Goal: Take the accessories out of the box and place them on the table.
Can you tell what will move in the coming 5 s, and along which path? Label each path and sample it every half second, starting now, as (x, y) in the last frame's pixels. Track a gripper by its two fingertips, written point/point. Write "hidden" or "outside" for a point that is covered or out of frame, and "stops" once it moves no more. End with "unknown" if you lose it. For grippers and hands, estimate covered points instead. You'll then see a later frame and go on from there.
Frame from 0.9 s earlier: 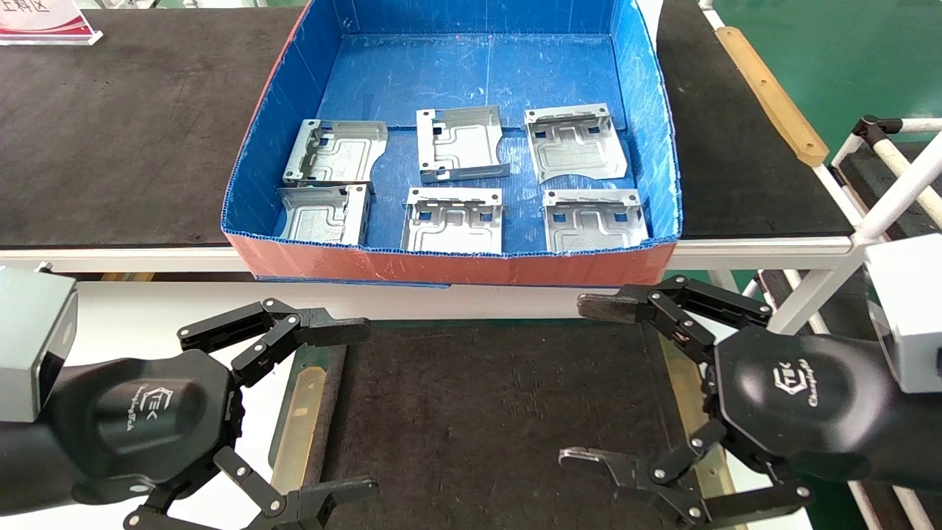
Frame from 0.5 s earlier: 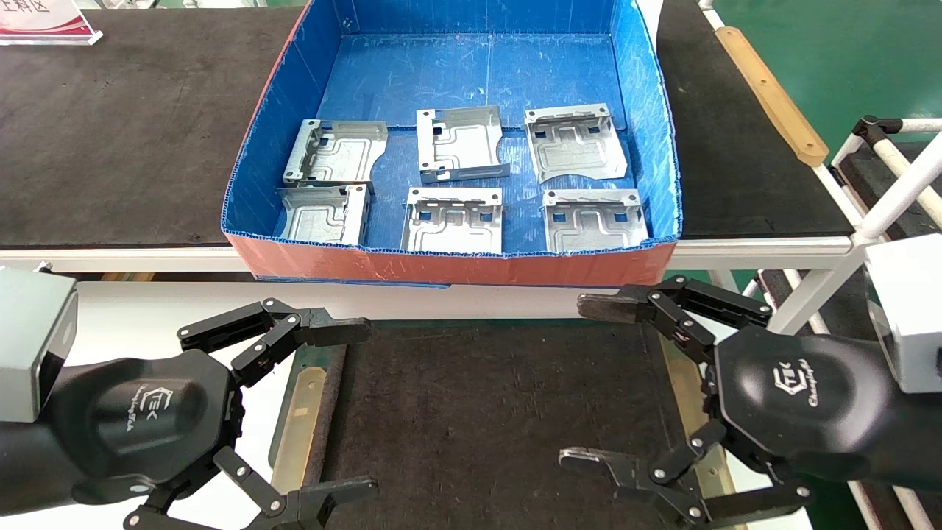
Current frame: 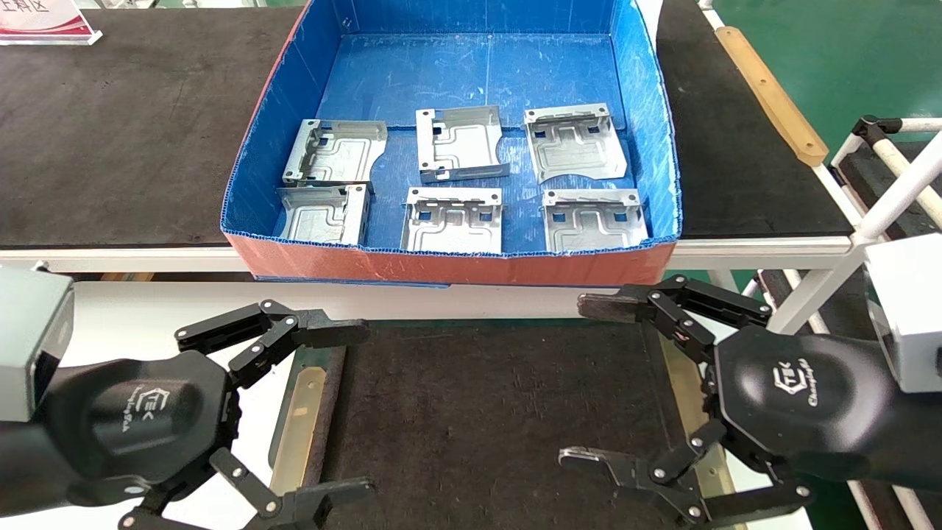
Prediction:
silver metal bracket: (461, 143) (461, 143) (461, 143) (461, 143) (461, 143) (461, 143) (461, 143) (461, 143) (458, 142) (452, 133) (446, 93)
robot's left gripper: (365, 421)/(356, 312) (388, 288)/(358, 222) (381, 169)/(338, 128) (398, 127)/(349, 102) (429, 126)/(379, 105) (441, 130)/(390, 111) (444, 142)/(394, 121) (442, 140)/(396, 121) (438, 136)/(406, 123) (426, 129)/(414, 124) (410, 74)/(402, 71)
robot's right gripper: (606, 436)/(611, 322) (606, 436)/(611, 322) (606, 436)/(611, 322) (606, 436)/(611, 322) (606, 436)/(611, 322) (606, 436)/(611, 322) (606, 436)/(612, 322) (604, 432)/(609, 324) (593, 414)/(598, 335) (585, 388)/(588, 355) (585, 377)/(585, 365)

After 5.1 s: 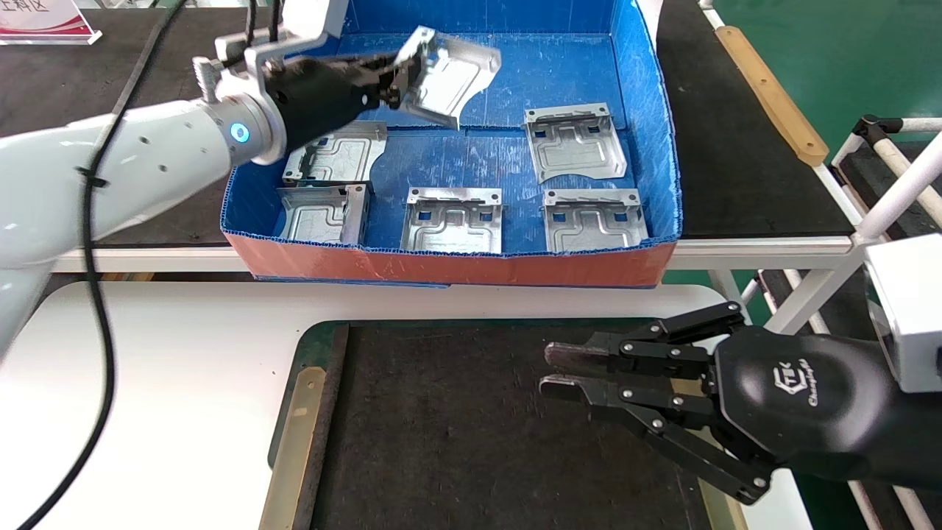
silver metal bracket: (446, 77) (468, 118) (456, 196) (462, 381) (536, 439) (564, 425) (592, 410) (613, 399) (621, 392) (626, 399) (612, 400)
robot's left gripper: (411, 64)/(403, 61) (423, 85)/(416, 77) (429, 167)/(424, 155) (464, 311)/(463, 297) (528, 380)/(527, 368) (572, 364)/(570, 355) (590, 360)/(588, 351) (593, 358)/(590, 349) (602, 353)/(600, 344) (608, 360)/(606, 351) (608, 362)/(605, 348)
robot's right gripper: (585, 378)/(586, 364) (586, 394)/(590, 350) (595, 418)/(601, 332) (605, 433)/(610, 323) stops

